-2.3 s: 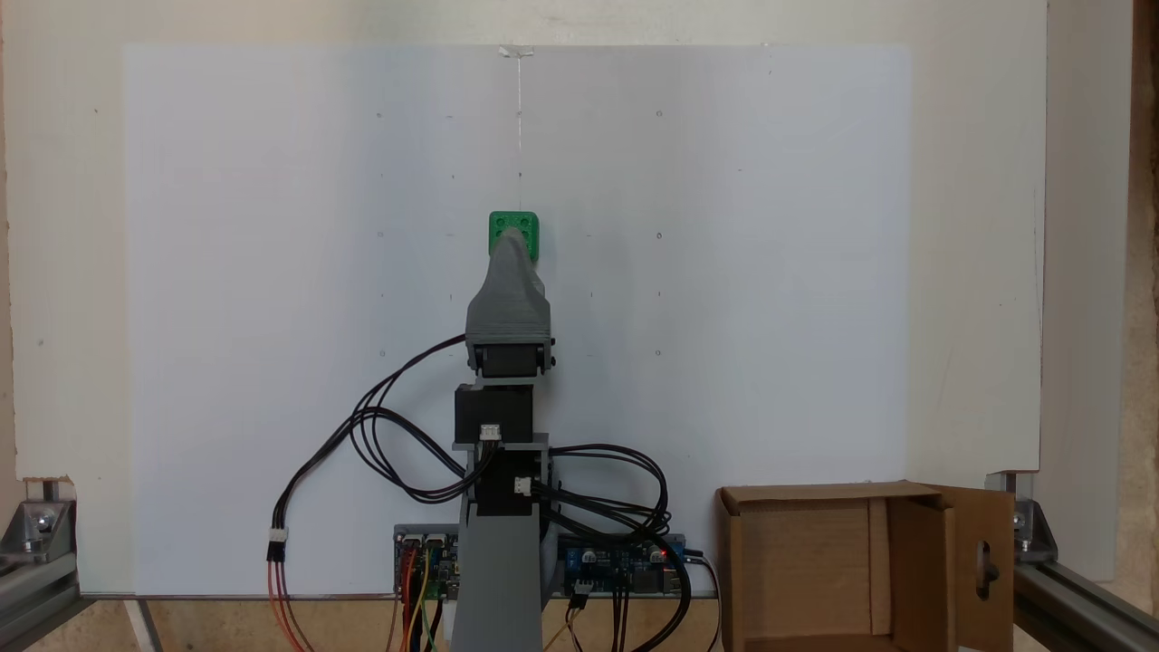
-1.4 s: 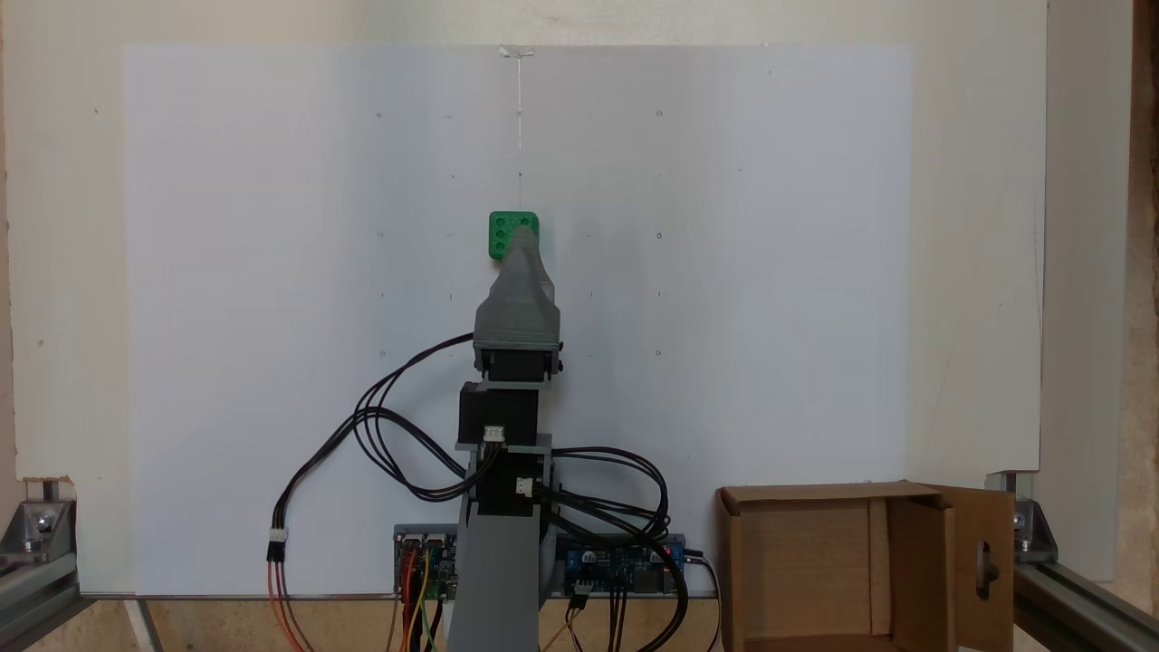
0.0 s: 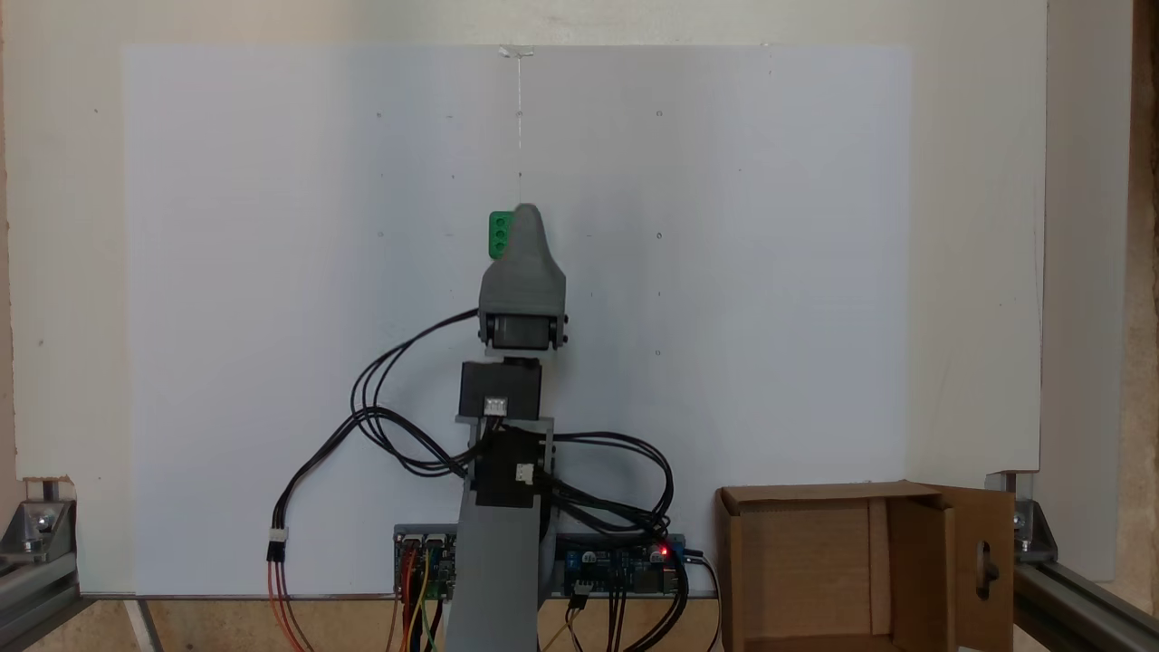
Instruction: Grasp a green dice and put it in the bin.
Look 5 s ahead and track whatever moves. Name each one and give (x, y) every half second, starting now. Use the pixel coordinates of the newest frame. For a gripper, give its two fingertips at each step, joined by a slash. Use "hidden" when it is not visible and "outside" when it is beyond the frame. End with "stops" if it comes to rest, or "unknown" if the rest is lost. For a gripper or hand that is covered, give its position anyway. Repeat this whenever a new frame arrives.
gripper: (521, 217)/(522, 218) (539, 148)/(535, 192) (510, 198)/(509, 268) (510, 195)/(507, 277) (518, 171)/(513, 254) (520, 169)/(515, 252) (522, 175)/(517, 254) (522, 173)/(518, 250) (522, 179)/(517, 255) (515, 179)/(513, 254) (514, 165)/(512, 240)

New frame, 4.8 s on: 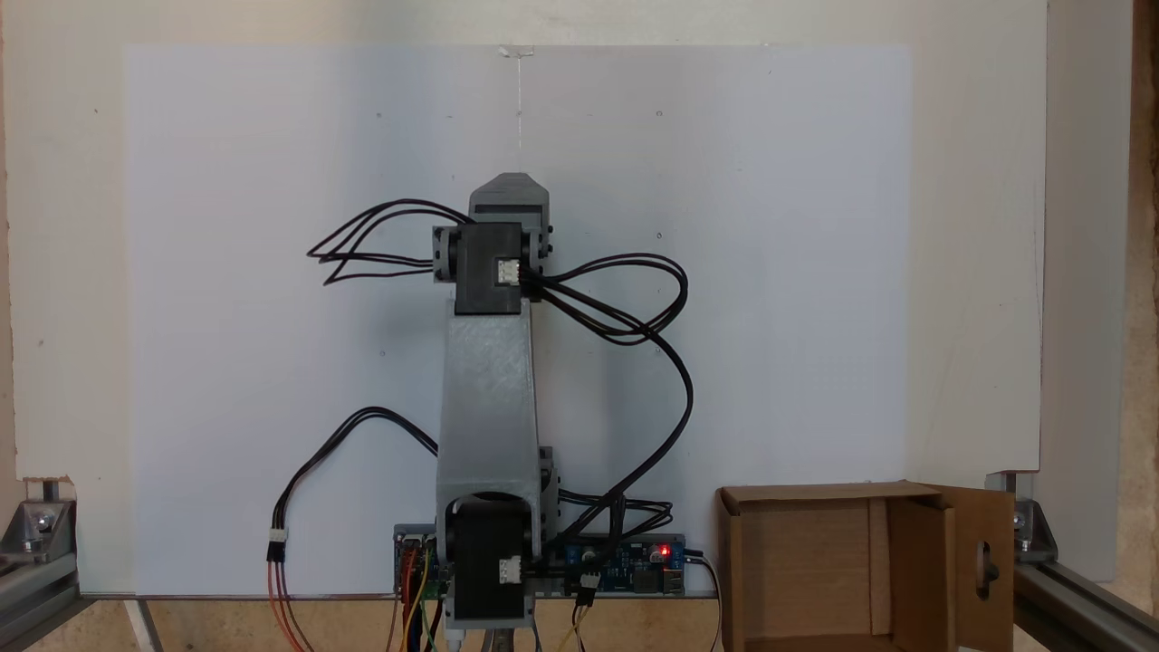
gripper: (514, 167)/(512, 242) (514, 168)/(512, 242) (516, 175)/(514, 246) (517, 179)/(515, 248) (522, 181)/(515, 247) (524, 175)/(516, 242) (523, 175)/(516, 241) (520, 177)/(516, 243) (521, 204)/(518, 244) (519, 210)/(517, 243) (526, 187)/(522, 226)

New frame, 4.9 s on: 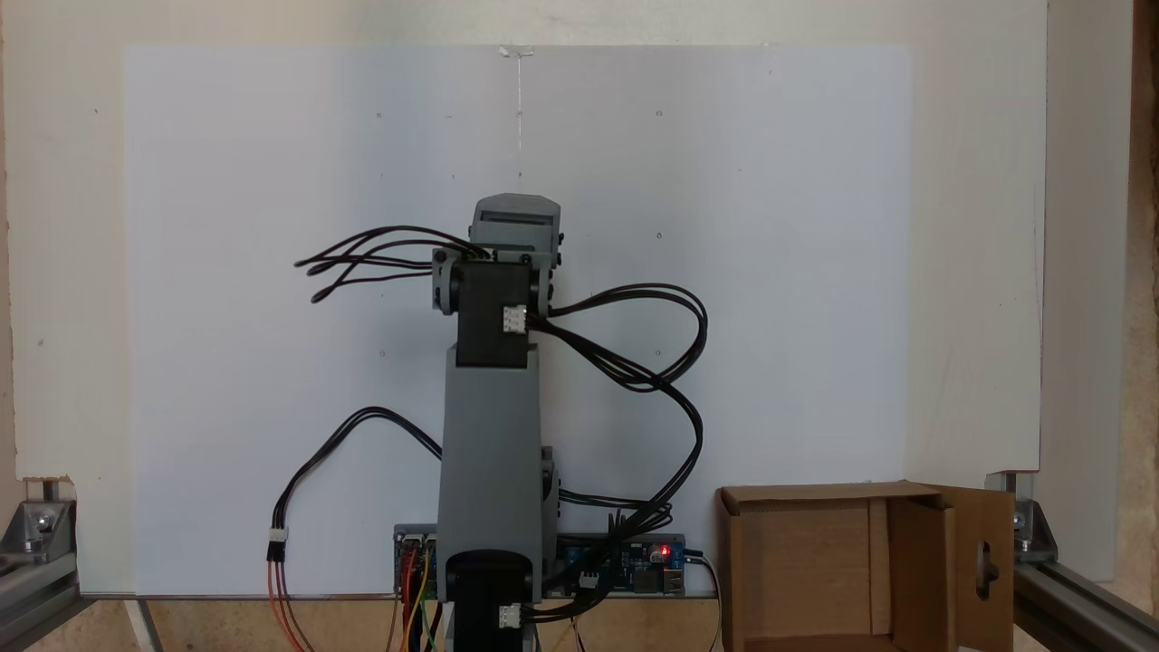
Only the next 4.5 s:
green dice: hidden hidden (737, 388) (817, 555) hidden hidden (846, 561) stops
gripper: (521, 190)/(518, 228) (562, 203)/(553, 243) (796, 368)/(763, 393) (900, 593)/(858, 595) (916, 599)/(851, 601) (1053, 486)/(952, 486) (653, 155)/(621, 217) (470, 146)/(479, 192) (511, 173)/(512, 201) (505, 225)/(508, 216)

